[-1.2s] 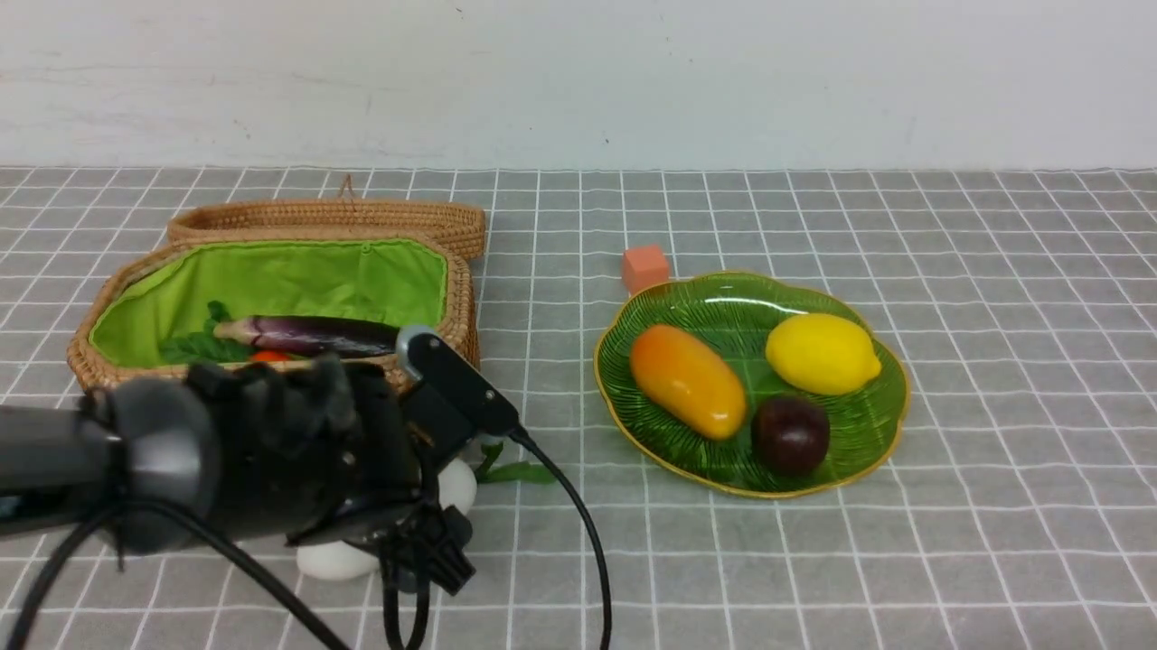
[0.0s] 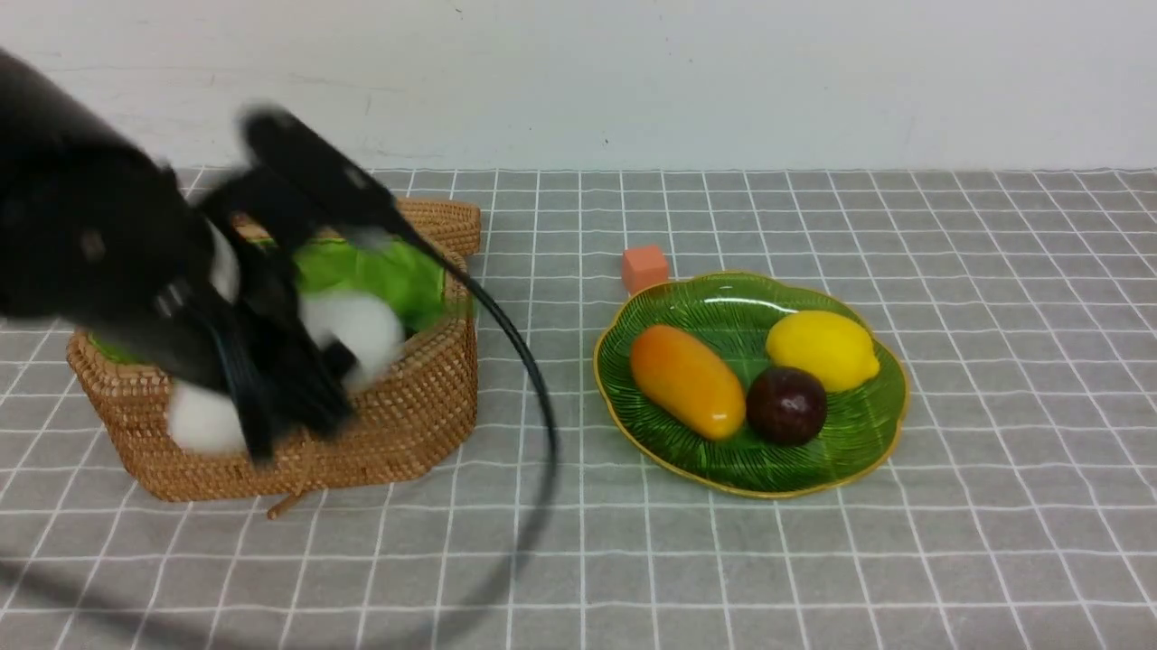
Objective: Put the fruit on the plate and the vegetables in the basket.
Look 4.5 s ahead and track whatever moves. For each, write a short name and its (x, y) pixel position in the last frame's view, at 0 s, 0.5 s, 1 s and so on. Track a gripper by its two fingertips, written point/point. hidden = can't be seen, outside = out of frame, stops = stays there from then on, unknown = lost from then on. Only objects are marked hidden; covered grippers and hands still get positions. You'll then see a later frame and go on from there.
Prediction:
white radish with green leaves: (286, 374) (148, 226) hidden hidden hidden hidden hidden hidden hidden hidden
robot's left gripper: (245, 332)/(320, 394) (161, 221)/(230, 277) (119, 259)/(214, 307) outside outside outside outside outside outside outside

